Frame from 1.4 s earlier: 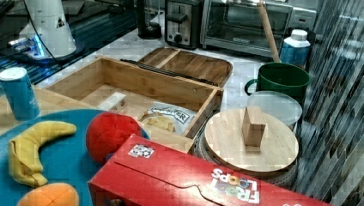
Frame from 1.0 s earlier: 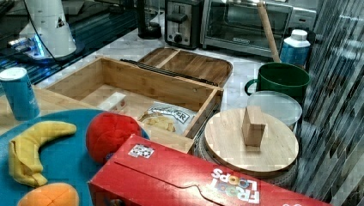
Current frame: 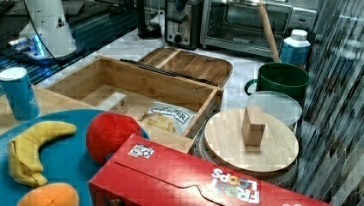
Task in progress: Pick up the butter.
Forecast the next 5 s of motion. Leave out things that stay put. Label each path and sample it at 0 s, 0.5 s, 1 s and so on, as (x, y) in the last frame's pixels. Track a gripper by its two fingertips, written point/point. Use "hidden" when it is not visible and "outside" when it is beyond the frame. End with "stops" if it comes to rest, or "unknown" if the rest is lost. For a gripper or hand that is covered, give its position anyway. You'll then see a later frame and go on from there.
white stick of butter: (112, 103) (112, 103) (112, 103) (112, 103) (112, 103) (112, 103) (112, 103) (109, 101) (105, 99) (104, 93) (114, 74)
black robot gripper: (177, 10)/(181, 11) (141, 33)/(148, 34) (113, 51)/(132, 54) (100, 63)/(139, 69) (98, 77)/(134, 84) (96, 92)/(128, 100) (94, 107)/(123, 115) (94, 104)/(118, 111) (93, 100)/(112, 106) (95, 94)/(110, 99) (106, 72)/(121, 79)

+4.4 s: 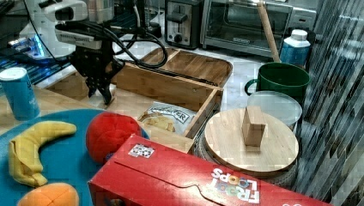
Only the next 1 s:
white stick of butter: (102, 97) (112, 78) (121, 59)
black robot gripper: (93, 98)/(108, 103) (104, 77)/(119, 83) (115, 55)/(130, 63)

